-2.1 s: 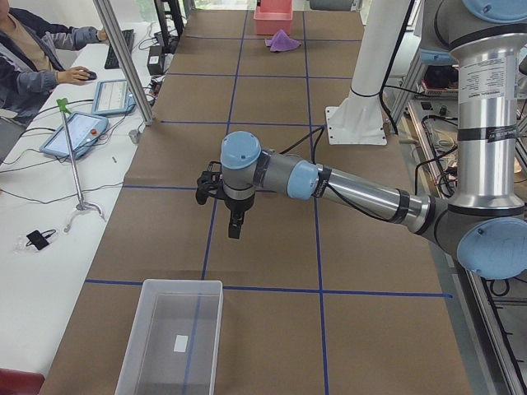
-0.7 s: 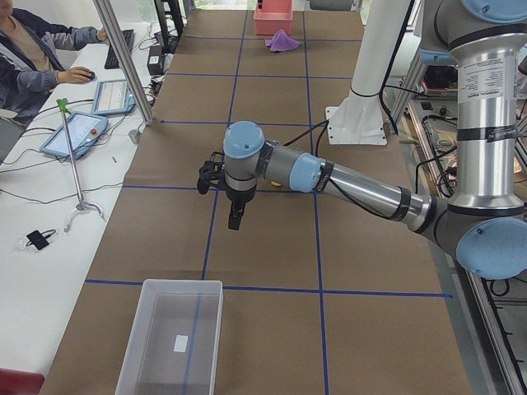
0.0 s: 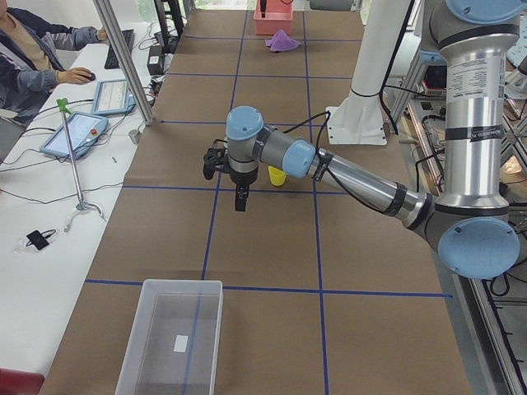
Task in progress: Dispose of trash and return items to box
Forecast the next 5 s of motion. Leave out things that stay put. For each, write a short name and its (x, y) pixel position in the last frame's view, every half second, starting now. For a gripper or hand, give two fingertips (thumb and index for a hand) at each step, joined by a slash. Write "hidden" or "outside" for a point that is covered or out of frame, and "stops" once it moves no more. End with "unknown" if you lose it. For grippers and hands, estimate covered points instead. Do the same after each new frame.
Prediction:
yellow cup: (278, 173) (278, 173) (279, 173) (279, 173) (280, 173) (280, 173) (279, 172) (279, 172) (268, 170) (245, 188) (212, 238)
left gripper: (240, 211)/(240, 208) (258, 191)/(259, 187) (271, 178)/(271, 174) (272, 180)/(273, 175) (273, 182)/(274, 177) (275, 181)/(276, 176) (277, 179)/(277, 175) (279, 177)/(279, 175) (266, 177)/(267, 174) (238, 198)/(240, 196) (197, 255)/(200, 252)
right gripper: (263, 17)/(263, 16) (263, 18)/(264, 17) (263, 19)/(264, 17) (263, 19)/(264, 18) (263, 20)/(264, 18) (263, 20)/(264, 18) (263, 20)/(264, 18) (263, 20)/(264, 18) (263, 20)/(264, 18) (261, 23)/(262, 21) (257, 31)/(258, 28)

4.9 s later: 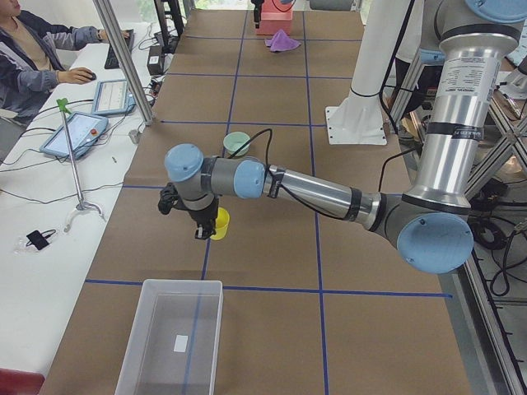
yellow cup: (218, 223) (197, 276) (181, 316) (175, 330) (174, 344) (175, 357) (173, 361) stops
purple cloth: (282, 42) (282, 42) (282, 42) (282, 42) (282, 42) (282, 42) (279, 37) (274, 29) (274, 13) (273, 5) (273, 10)
left gripper: (205, 239)/(207, 235) (175, 299)/(179, 295) (154, 340)/(159, 336) (150, 342)/(155, 338) (148, 341)/(152, 336) (146, 340)/(150, 333) (149, 304)/(152, 297) (156, 256)/(158, 250) (193, 208)/(194, 203) (219, 177)/(220, 172) (229, 170)/(231, 165)
right gripper: (257, 29)/(258, 26) (256, 35)/(257, 33) (260, 39)/(261, 36) (271, 36)/(271, 34) (275, 36)/(276, 34) (277, 37)/(278, 35) (275, 31)/(276, 29) (273, 21)/(273, 20) outside outside outside
hand on the right: (118, 37)/(129, 35) (118, 37)/(130, 34) (119, 36)/(130, 34) (119, 37)/(129, 34) (119, 37)/(129, 35) (119, 37)/(129, 35) (118, 37)/(129, 34) (117, 37)/(128, 34) (107, 43)/(116, 41) (102, 47)/(110, 44) (102, 45)/(111, 42)

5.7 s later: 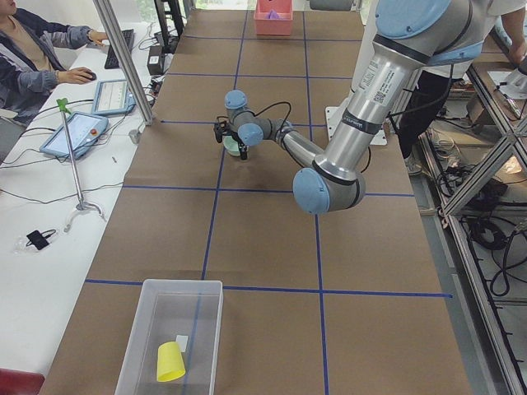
pale green bowl: (236, 143) (227, 159) (210, 181) (196, 199) hidden hidden hidden hidden (193, 328) stops
left gripper: (244, 160)/(245, 155) (225, 172)/(226, 170) (199, 200)/(201, 197) (179, 233)/(181, 229) (176, 280)/(178, 277) (173, 328)/(175, 324) (168, 349)/(170, 345) (159, 337)/(162, 331) (151, 324)/(154, 317) (167, 290)/(170, 284) (190, 273)/(192, 267)
hand on the left: (86, 70)/(95, 74) (84, 70)/(92, 73) (81, 69)/(88, 71) (72, 65)/(79, 65) (47, 47)/(50, 44) (21, 30)/(20, 23) (7, 20)/(4, 12) outside outside (83, 68)/(91, 69) (84, 69)/(92, 70)
hand on the right: (103, 43)/(113, 39) (111, 39)/(119, 36) (112, 39)/(119, 36) (113, 38)/(120, 36) (116, 36)/(125, 34) (119, 35)/(129, 32) stops

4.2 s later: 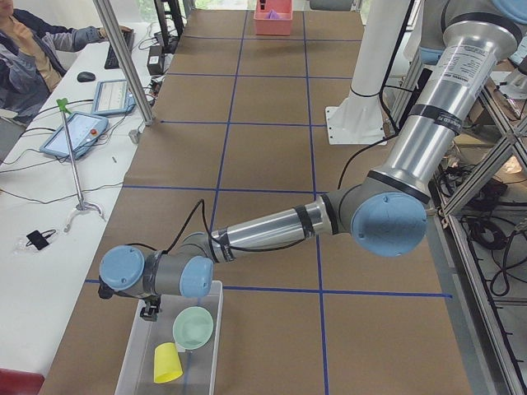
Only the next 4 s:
left gripper: (148, 320)/(152, 313) (176, 276)/(179, 269) (197, 275)/(199, 268) (216, 279)/(217, 272) (228, 282)/(230, 275) (230, 283)/(231, 276) (232, 284)/(233, 276) (233, 285)/(234, 278) (234, 289)/(235, 281)

